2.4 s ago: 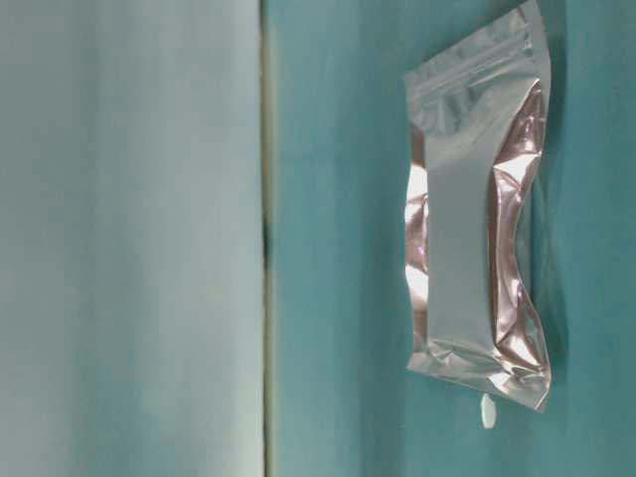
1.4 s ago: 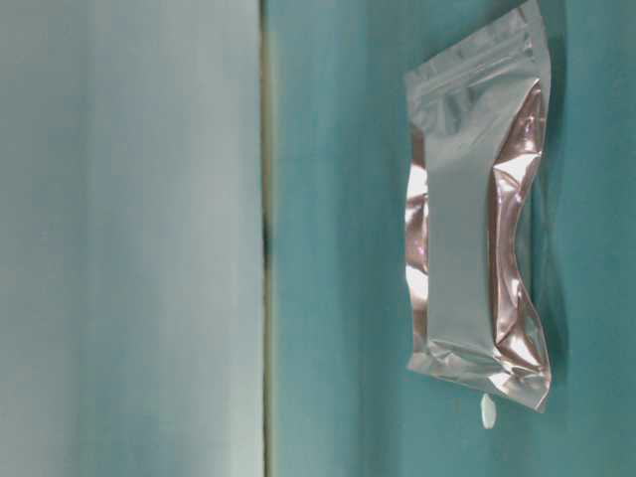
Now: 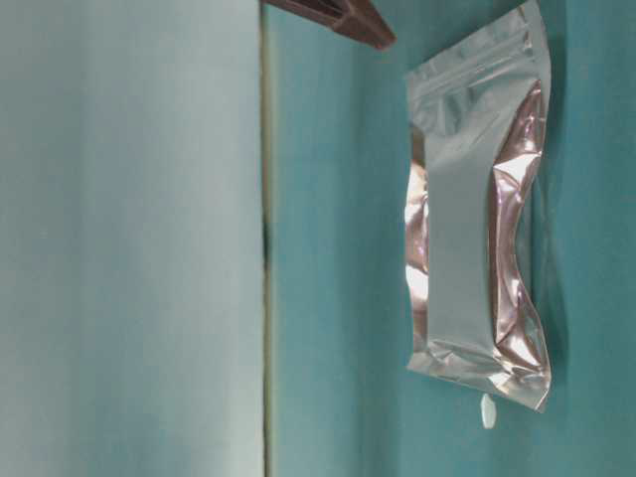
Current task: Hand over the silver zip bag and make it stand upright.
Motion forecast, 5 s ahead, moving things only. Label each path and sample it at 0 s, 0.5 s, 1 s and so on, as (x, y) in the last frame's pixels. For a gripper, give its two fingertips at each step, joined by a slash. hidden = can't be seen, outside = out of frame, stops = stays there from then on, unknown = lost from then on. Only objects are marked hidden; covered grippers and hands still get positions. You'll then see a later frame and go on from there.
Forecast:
silver zip bag: (474, 217) (474, 217) (474, 217) (474, 223) (473, 226) (462, 227) (377, 188) (262, 135) (261, 170) (286, 203) (301, 202)
left gripper: (391, 44)/(427, 0) (425, 79)/(484, 34) (433, 131)/(490, 86) (435, 168)/(487, 120) (468, 159)/(487, 140) (465, 145)/(470, 139) (348, 125)/(355, 119) (187, 108)/(195, 105) (184, 150)/(189, 148) (219, 196)/(221, 195) (242, 199)/(241, 198)

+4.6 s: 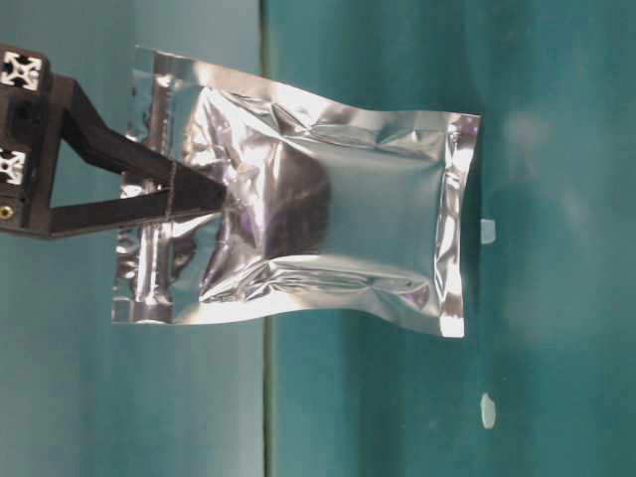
silver zip bag: (292, 203) (302, 202) (304, 203) (306, 200) (309, 198) (308, 201) (308, 202) (308, 201) (307, 200) (304, 196) (301, 193)
left gripper: (225, 198)/(226, 197) (245, 199)/(244, 198) (248, 202)/(247, 201) (254, 199)/(252, 198) (258, 196)/(256, 196) (258, 201)/(256, 201) (259, 201)/(257, 201) (259, 200)/(257, 200) (261, 198)/(254, 200) (278, 192)/(249, 201) (294, 186)/(243, 203)
right gripper: outside outside outside (274, 417)/(258, 410) (382, 334)/(350, 330) (418, 248)/(383, 258) (419, 204)/(387, 218) (424, 202)/(400, 213) (424, 203)/(413, 209) stops

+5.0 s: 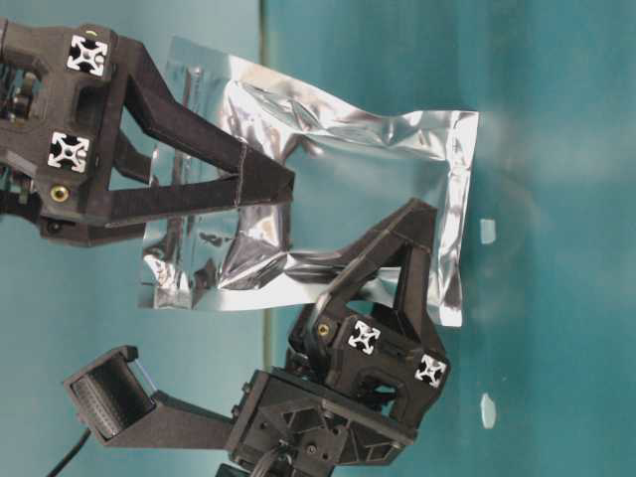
silver zip bag: (301, 193) (298, 201) (298, 201) (297, 203) stops
left gripper: (294, 186)/(243, 203) (158, 155)/(131, 167) (85, 51)/(82, 18) outside outside outside outside outside outside outside outside

